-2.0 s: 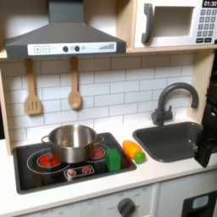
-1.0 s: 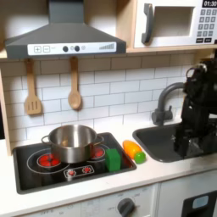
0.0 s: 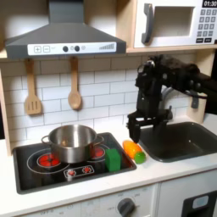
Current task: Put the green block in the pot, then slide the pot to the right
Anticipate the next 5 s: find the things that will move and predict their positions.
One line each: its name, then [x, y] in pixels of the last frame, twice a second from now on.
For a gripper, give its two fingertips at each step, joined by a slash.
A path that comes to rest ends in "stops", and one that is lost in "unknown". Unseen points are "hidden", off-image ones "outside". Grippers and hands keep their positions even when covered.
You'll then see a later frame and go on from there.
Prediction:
green block: [113, 160] [113, 160] [113, 160] [113, 160] [113, 160] [113, 160] [113, 160] [113, 160] [114, 160] [116, 157] [115, 145]
gripper: [135, 141]/[153, 137] [117, 139]/[136, 136] [106, 141]/[125, 138] [103, 145]/[121, 142] [103, 150]/[120, 147] [100, 155]/[118, 152] [102, 164]/[120, 161] [102, 168]/[119, 165] [106, 168]/[115, 166] [109, 165]/[118, 163] [108, 152]/[117, 149]

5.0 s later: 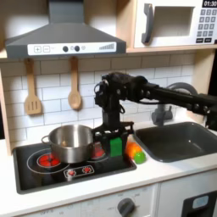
green block: [115, 145] [103, 129] [85, 123] [78, 124] [73, 125] [69, 145] [68, 145] [69, 145] [73, 145] [79, 145] [89, 144]
steel pot: [73, 144] [73, 144] [73, 144] [73, 144] [73, 144] [73, 144] [73, 144] [73, 144] [77, 144] [84, 144] [94, 144]
gripper: [108, 152]/[117, 149] [96, 133]/[105, 131] [77, 128]/[86, 126] [69, 128]/[78, 126] [64, 129]/[74, 126] [62, 130]/[79, 125] [67, 134]/[84, 130] [72, 139]/[89, 135] [75, 145]/[92, 141] [83, 145]/[100, 141] [93, 144]/[110, 140]

